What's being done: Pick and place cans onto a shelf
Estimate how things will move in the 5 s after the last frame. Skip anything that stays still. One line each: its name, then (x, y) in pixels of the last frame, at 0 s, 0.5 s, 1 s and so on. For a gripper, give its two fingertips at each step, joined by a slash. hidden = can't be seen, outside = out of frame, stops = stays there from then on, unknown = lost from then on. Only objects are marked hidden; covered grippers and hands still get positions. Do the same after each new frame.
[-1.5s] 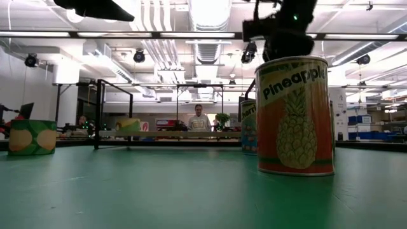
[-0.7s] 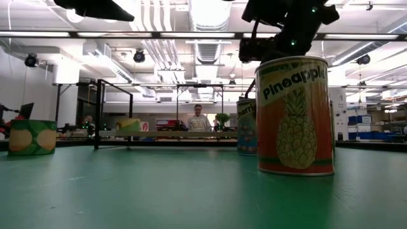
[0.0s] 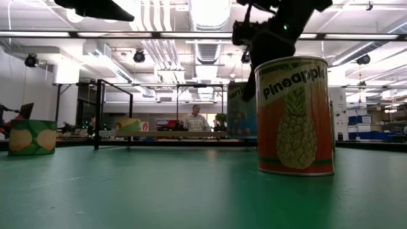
light blue cherries can: (245, 110) (226, 103) (207, 96) (191, 92) (190, 104) (189, 113) stops
robot's right gripper: (239, 97)/(240, 99) (212, 49)/(215, 57) (188, 55)/(191, 59) (186, 87)/(188, 87) (186, 101)/(188, 99) (186, 104)/(188, 102) (191, 79)/(192, 80) (188, 104)/(189, 101) (188, 104)/(188, 104) (190, 104)/(190, 104) (191, 73)/(191, 73)

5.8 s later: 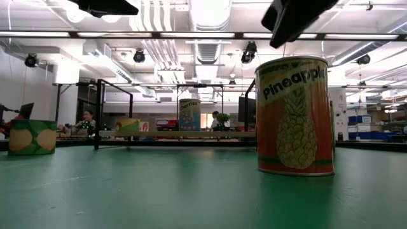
orange pineapple can: (294, 116) (294, 116) (293, 116) (278, 111) (238, 100) (199, 88) (192, 103) (189, 111) (189, 111) (188, 111) (185, 111)
robot's left gripper: (138, 12)/(138, 12) (139, 11)/(139, 11) (140, 10)/(140, 10) (140, 9)/(140, 9) outside stops
robot's right gripper: (274, 38)/(273, 40) (318, 18)/(286, 50) (361, 92)/(307, 109) (312, 84)/(272, 106) (227, 41)/(217, 60) (191, 75)/(194, 79) (187, 100)/(191, 100) (184, 93)/(188, 94) (202, 88)/(203, 90) (196, 103)/(196, 103) (195, 98)/(195, 98)

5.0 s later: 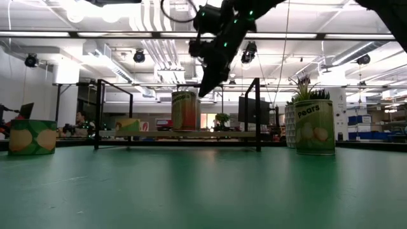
green pears can: (315, 127) (315, 127) (315, 127) (315, 127) (315, 127) (315, 127) (315, 127) (315, 127) (313, 127) (312, 127) (304, 123)
robot's left gripper: outside (140, 20)/(140, 20) (158, 81)/(158, 81) (172, 101)/(172, 101) (175, 100)/(175, 100) (180, 101)/(180, 101) (170, 107)/(170, 107) stops
robot's right gripper: (196, 96)/(196, 96) (209, 43)/(209, 43) (268, 56)/(268, 56) (275, 58)/(275, 58) (273, 56)/(273, 56) (273, 56)/(273, 56) (276, 59)/(276, 59) (289, 67)/(288, 70) (312, 76)/(305, 85) (322, 102)/(315, 107) (306, 107)/(304, 110)

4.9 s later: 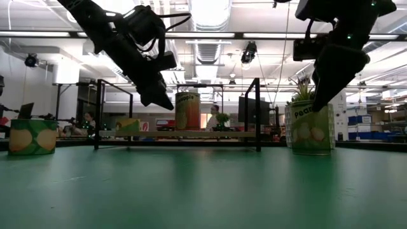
green pears can: (310, 127) (278, 104) (245, 81) (220, 71) (221, 105) (218, 111) stops
robot's left gripper: (172, 108)/(172, 108) (164, 95)/(164, 95) (155, 40)/(155, 40) (148, 28)/(148, 28) (146, 30)/(146, 30) (145, 32)/(145, 32) (145, 32)/(145, 32) (145, 32)/(145, 32) (145, 32)/(145, 32) (145, 32)/(145, 32) (141, 38)/(141, 38)
robot's right gripper: (308, 107)/(306, 110) (287, 76)/(287, 85) (251, 32)/(251, 46) (220, 57)/(223, 60) (218, 94)/(221, 95) (218, 99)/(221, 99) (219, 83)/(222, 84) (210, 88)/(210, 88) (213, 94)/(213, 94) (215, 95)/(215, 95) (206, 68)/(206, 68)

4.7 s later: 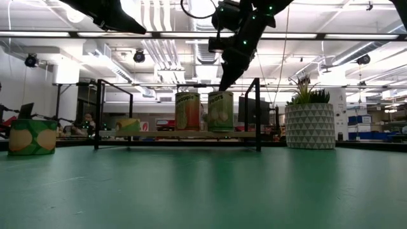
dark blue and cream can: hidden hidden hidden hidden hidden hidden (0, 86) (119, 104) (223, 129) (247, 136) (247, 136)
robot's left gripper: (145, 32)/(145, 32) (107, 73)/(107, 73) (73, 44)/(73, 44) outside outside outside outside (115, 4)/outside (163, 1)/outside (201, 49)/(209, 40) (225, 66)/(236, 57)
robot's right gripper: (214, 92)/(214, 92) (210, 44)/(210, 44) (221, 6)/(221, 6) (235, 0)/(235, 0) outside outside outside outside outside outside outside

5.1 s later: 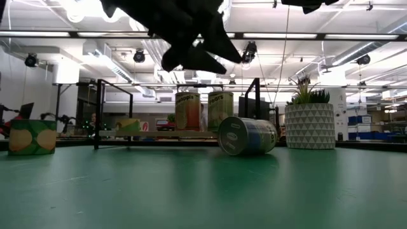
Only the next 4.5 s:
dark blue and cream can: (247, 136) (247, 136) (249, 136) (228, 91) (208, 46) (188, 1) (185, 5) (191, 15) (194, 19) (197, 18)
robot's left gripper: (225, 70)/(238, 60) (236, 100)/(260, 104) (237, 126)/(260, 131) (239, 126)/(257, 132) (238, 30)/(253, 23) outside outside (181, 19)/(178, 6) (181, 21)/(182, 12) (181, 23)/(182, 11)
robot's right gripper: outside outside outside outside outside outside outside outside/(210, 10) outside/(193, 12) outside/(193, 11)

